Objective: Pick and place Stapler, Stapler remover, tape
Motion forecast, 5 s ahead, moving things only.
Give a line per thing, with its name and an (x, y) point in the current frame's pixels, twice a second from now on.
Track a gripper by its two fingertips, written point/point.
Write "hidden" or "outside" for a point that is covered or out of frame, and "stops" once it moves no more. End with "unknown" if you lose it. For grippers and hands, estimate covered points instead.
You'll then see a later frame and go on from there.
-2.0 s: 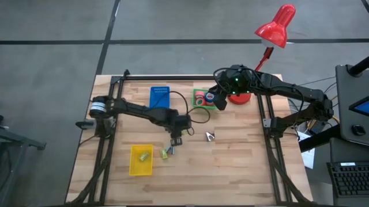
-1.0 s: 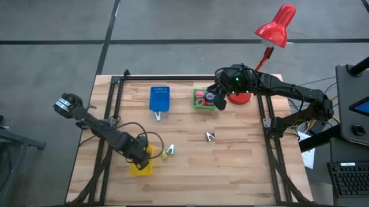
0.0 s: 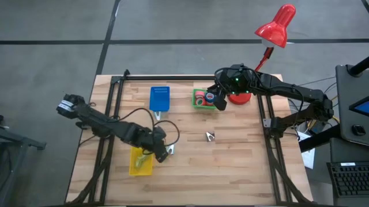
robot's left gripper: (161, 144)/(166, 151) (164, 145)/(167, 156) (165, 149)/(167, 160) (166, 149)/(167, 161) (166, 149)/(167, 160) (166, 148)/(167, 157) (165, 143)/(167, 152) (168, 142)/(169, 151) (159, 145)/(160, 155) (142, 157)/(142, 167) (138, 163)/(140, 173)

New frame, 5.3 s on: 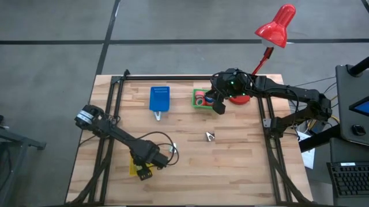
robot's left gripper: (136, 161)/(140, 173) (144, 149)/(150, 160) (162, 122)/(172, 126) (162, 105)/(172, 110) (149, 115)/(159, 118) (152, 116)/(162, 117) (151, 114)/(161, 115) (153, 115)/(159, 115) (156, 114)/(158, 114) (158, 115)/(158, 115) (160, 118)/(160, 118)

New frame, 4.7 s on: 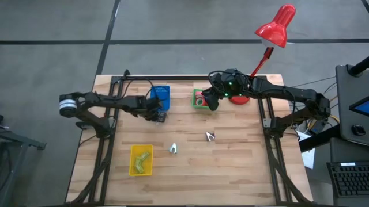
pale blue staple remover: (159, 119) (163, 116) hidden hidden hidden hidden (161, 104) stops
robot's left gripper: (158, 118)/(158, 118) (161, 113)/(161, 113) (159, 100)/(159, 100) (158, 96)/(158, 96) (158, 96)/(158, 96) (157, 97)/(157, 97) (161, 99)/(164, 99) (168, 122)/(173, 123) (166, 142)/(172, 145) (170, 146)/(175, 149) (170, 148)/(173, 150)

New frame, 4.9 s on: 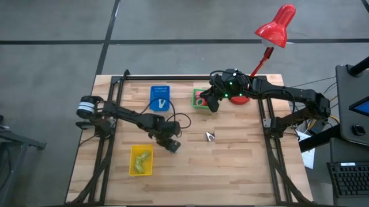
mint staple remover: hidden hidden (172, 150) hidden hidden hidden hidden (159, 102) stops
robot's left gripper: (170, 148)/(173, 150) (171, 148)/(172, 149) (172, 149)/(172, 149) (175, 138)/(175, 138) (169, 107)/(169, 107) (160, 99)/(160, 99) (158, 96)/(159, 97) (174, 97)/(177, 98) (184, 104)/(186, 106) stops
robot's right gripper: (200, 96)/(200, 95) (200, 96)/(200, 95) (200, 96)/(200, 95) (200, 96)/(200, 95) (200, 95)/(200, 95) (200, 95)/(200, 94) (200, 96)/(201, 96) (209, 107)/(210, 106) (219, 114)/(220, 114) (217, 127)/(220, 125) (212, 135)/(216, 132)

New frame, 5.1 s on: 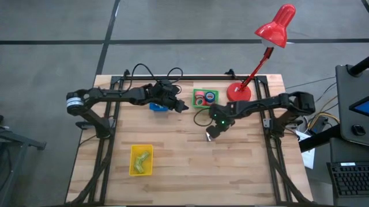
black and silver staple remover: (210, 136) (210, 136) (210, 136) (203, 125) (198, 115) (194, 107) (194, 107) (192, 108) (183, 107) (166, 99) (160, 97)
robot's left gripper: (186, 106)/(188, 107) (185, 105)/(188, 107) (185, 105)/(188, 107) (185, 105)/(188, 106) (188, 112)/(188, 115) (191, 110)/(190, 113) (192, 109)/(192, 111) (191, 111)/(191, 111) (182, 111)/(182, 111) (161, 94)/(162, 94) (157, 95)/(157, 96)
robot's right gripper: (211, 136)/(215, 133) (212, 137)/(215, 135) (213, 136)/(214, 135) (209, 131)/(209, 131) (202, 112)/(202, 112) (199, 105)/(199, 105) (199, 105)/(199, 105) (199, 106)/(199, 105) (199, 107)/(201, 102) stops

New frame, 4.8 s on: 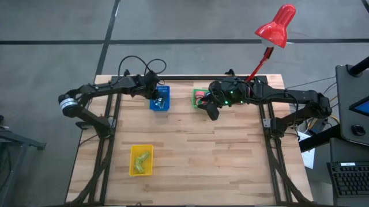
robot's left gripper: (157, 95)/(158, 95) (158, 95)/(159, 96) (183, 97)/(183, 97) (164, 94)/(164, 94) (156, 100)/(156, 101) (152, 109)/(152, 110) (149, 113)/(149, 114) (146, 114)/(146, 114) stops
robot's right gripper: (198, 106)/(200, 100) (198, 105)/(200, 99) (197, 107)/(197, 106) (203, 103)/(203, 103) (221, 105)/(221, 105) (231, 110)/(231, 110) (233, 116)/(233, 116) (236, 120)/(236, 120) (234, 119)/(234, 119) stops

